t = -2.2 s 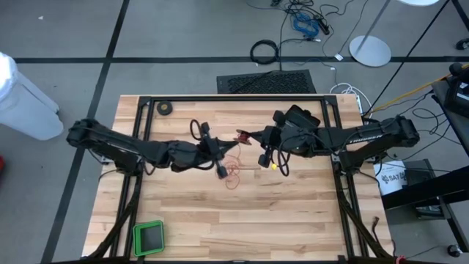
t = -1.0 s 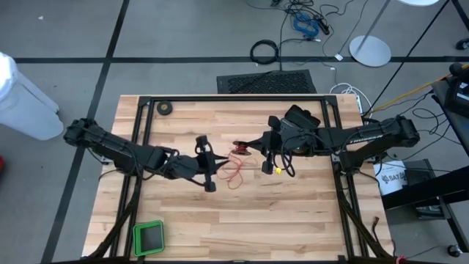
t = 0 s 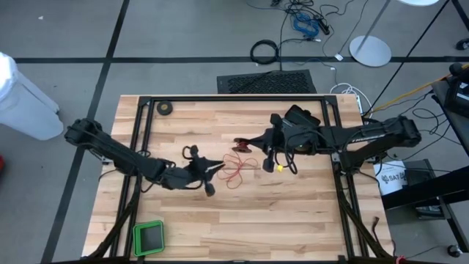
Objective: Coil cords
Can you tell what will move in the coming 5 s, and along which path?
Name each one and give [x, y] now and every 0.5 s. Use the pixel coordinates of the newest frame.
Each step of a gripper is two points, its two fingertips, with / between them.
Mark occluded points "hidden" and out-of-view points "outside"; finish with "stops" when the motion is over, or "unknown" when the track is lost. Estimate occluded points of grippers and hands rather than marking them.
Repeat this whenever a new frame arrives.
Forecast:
red wire spool: [242, 145] [242, 144] [242, 144] [242, 144] [240, 141] [237, 136] [239, 133] [241, 139] [240, 154] [241, 159] [245, 152]
robot's left gripper: [224, 161]/[225, 164] [235, 165]/[238, 175] [236, 159]/[241, 169] [240, 159]/[240, 161] [238, 156]/[238, 156] [245, 148]/[245, 148] [252, 151]/[252, 151] [244, 150]/[244, 150] [231, 160]/[231, 160] [228, 167]/[227, 169] [222, 168]/[223, 170]
robot's right gripper: [248, 142]/[248, 142] [248, 140]/[248, 140] [248, 140]/[248, 140] [248, 140]/[248, 140] [248, 139]/[248, 139] [243, 133]/[243, 133] [245, 131]/[245, 131] [247, 135]/[247, 135] [244, 149]/[244, 149] [245, 156]/[245, 156] [250, 146]/[250, 146]

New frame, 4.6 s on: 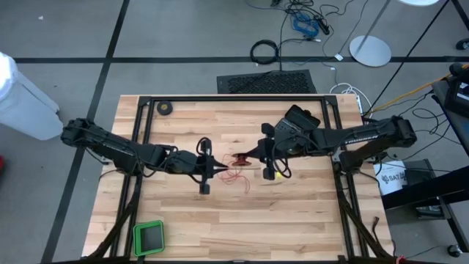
red wire spool: [241, 160] [245, 150] [246, 150] [246, 150] [246, 150] [246, 150] [246, 149] [244, 142] [240, 133] [243, 137] [244, 148]
thin red cord: [234, 175] [232, 169] [232, 169] [232, 169] [232, 169] [233, 169] [233, 168] [234, 165] [235, 163] [233, 163] [230, 164]
robot's left gripper: [227, 166]/[227, 168] [224, 172]/[224, 174] [233, 165]/[236, 174] [235, 163]/[238, 173] [238, 164]/[242, 174] [240, 163]/[243, 171] [241, 167]/[242, 167] [243, 155]/[243, 155] [251, 147]/[251, 147] [250, 148]/[250, 148] [235, 149]/[235, 149]
robot's right gripper: [246, 155]/[246, 155] [251, 145]/[251, 145] [251, 144]/[251, 144] [252, 144]/[252, 144] [252, 144]/[252, 144] [252, 145]/[252, 145] [252, 145]/[252, 145] [250, 138]/[250, 138] [247, 129]/[247, 129] [251, 131]/[251, 131] [249, 143]/[249, 143]

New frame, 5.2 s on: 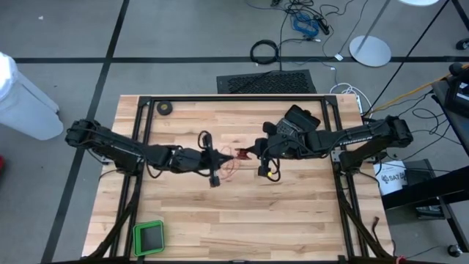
red wire spool: [243, 154] [244, 154] [244, 153] [243, 152] [243, 149] [246, 145] [255, 134] [265, 126] [263, 131] [257, 141] [255, 141]
thin red cord: [229, 164] [229, 167] [230, 168] [233, 167] [234, 166] [231, 166] [230, 165] [231, 166] [233, 168] [236, 171] [237, 173]
robot's left gripper: [233, 158]/[233, 158] [232, 163]/[232, 164] [231, 162]/[231, 167] [230, 161]/[231, 167] [232, 166]/[234, 171] [226, 175]/[226, 175] [221, 183]/[221, 183] [219, 201]/[219, 201] [219, 208]/[218, 215] [206, 173]/[209, 181] [229, 154]/[232, 163]
robot's right gripper: [247, 149]/[247, 149] [248, 150]/[248, 150] [248, 148]/[248, 148] [246, 147]/[246, 147] [247, 145]/[247, 145] [251, 140]/[251, 140] [259, 133]/[259, 133] [275, 119]/[275, 119] [267, 128]/[267, 128] [263, 136]/[263, 136] [260, 136]/[260, 136]

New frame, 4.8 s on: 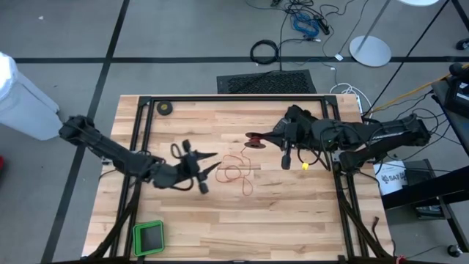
red wire spool: [255, 141] [254, 141] [254, 141] [247, 136] [240, 131] [235, 127] [236, 126] [238, 134] [240, 143] [242, 147] [245, 145]
robot's left gripper: [218, 154]/[221, 162] [239, 150]/[241, 158] [242, 147]/[244, 154] [243, 149]/[243, 149] [242, 138]/[242, 138] [244, 139]/[244, 139] [245, 142]/[245, 142] [240, 144]/[240, 144] [230, 144]/[230, 146] [228, 157]/[228, 159] [231, 168]/[232, 172]
robot's right gripper: [261, 136]/[261, 136] [260, 136]/[260, 136] [260, 136]/[260, 136] [261, 136]/[261, 136] [252, 131]/[252, 131] [242, 123]/[242, 123] [244, 122]/[244, 122] [244, 127]/[244, 127] [246, 138]/[246, 138] [247, 143]/[247, 143] [249, 141]/[249, 141]

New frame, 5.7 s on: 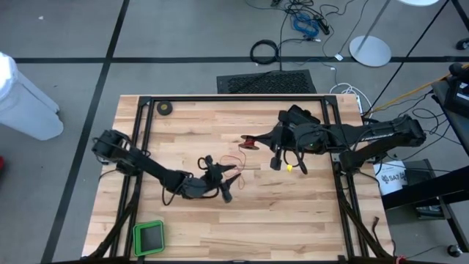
red wire spool: [249, 142] [249, 142] [249, 142] [249, 142] [249, 142] [249, 142] [249, 142] [246, 137] [244, 132] [245, 134] [244, 144]
thin red cord: [234, 169] [234, 170] [234, 170] [234, 170] [234, 169] [234, 169] [234, 168] [239, 166] [243, 165] [241, 166] [232, 168]
robot's left gripper: [236, 166]/[240, 174] [238, 167]/[241, 175] [240, 168]/[242, 173] [243, 172]/[244, 174] [243, 170]/[244, 172] [243, 168]/[245, 174] [242, 164]/[242, 165] [247, 156]/[247, 156] [257, 156]/[257, 156] [255, 161]/[255, 161] [235, 155]/[235, 155]
robot's right gripper: [255, 138]/[255, 138] [255, 138]/[255, 138] [255, 138]/[255, 138] [255, 138]/[255, 138] [255, 138]/[255, 138] [255, 138]/[255, 138] [254, 138]/[254, 138] [253, 136]/[253, 136] [250, 127]/[250, 127] [252, 130]/[252, 130] [248, 140]/[248, 140]

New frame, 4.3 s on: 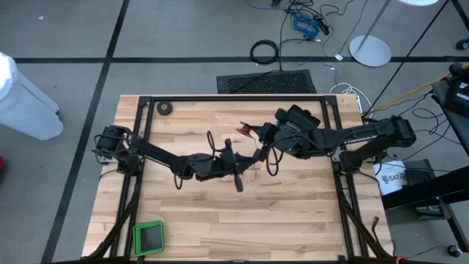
red wire spool: [245, 130] [243, 141] [244, 148] stops
thin red cord: [245, 165] [234, 168] [227, 167] stops
robot's left gripper: [258, 159]/[258, 159] [244, 157]/[244, 157] [225, 153]/[225, 153] [225, 153]/[225, 153] [225, 155]/[226, 156] [229, 162]/[230, 165] [228, 157]/[230, 163] [235, 152]/[236, 159] [237, 153]/[238, 160] [240, 154]/[240, 158] [240, 155]/[240, 156]
robot's right gripper: [251, 128]/[251, 128] [249, 137]/[249, 137] [249, 143]/[249, 143] stops

